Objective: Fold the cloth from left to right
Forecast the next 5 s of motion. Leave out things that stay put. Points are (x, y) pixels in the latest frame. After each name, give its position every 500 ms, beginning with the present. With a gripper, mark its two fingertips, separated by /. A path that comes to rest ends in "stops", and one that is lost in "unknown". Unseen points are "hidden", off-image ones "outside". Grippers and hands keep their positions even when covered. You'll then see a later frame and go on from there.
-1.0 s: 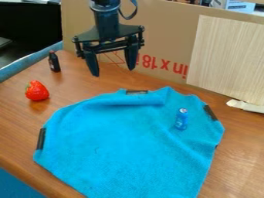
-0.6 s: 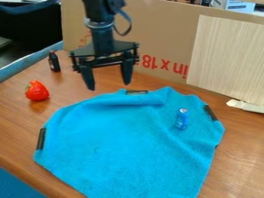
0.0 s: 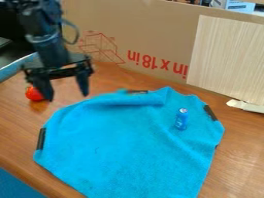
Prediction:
blue cloth: (133, 143) (133, 143) (133, 143) (133, 143) (133, 143) (131, 141) (137, 143) (146, 143) (154, 142) (161, 140) (167, 137)
black robot gripper: (50, 101)/(86, 96) (33, 122)/(68, 117) (24, 128)/(60, 123) (17, 132)/(52, 127) (18, 150)/(52, 146) (34, 137)/(52, 134) (53, 128)/(63, 125) (82, 119)/(89, 117) (119, 113)/(127, 111) (154, 106)/(161, 104) (180, 100)/(187, 97)

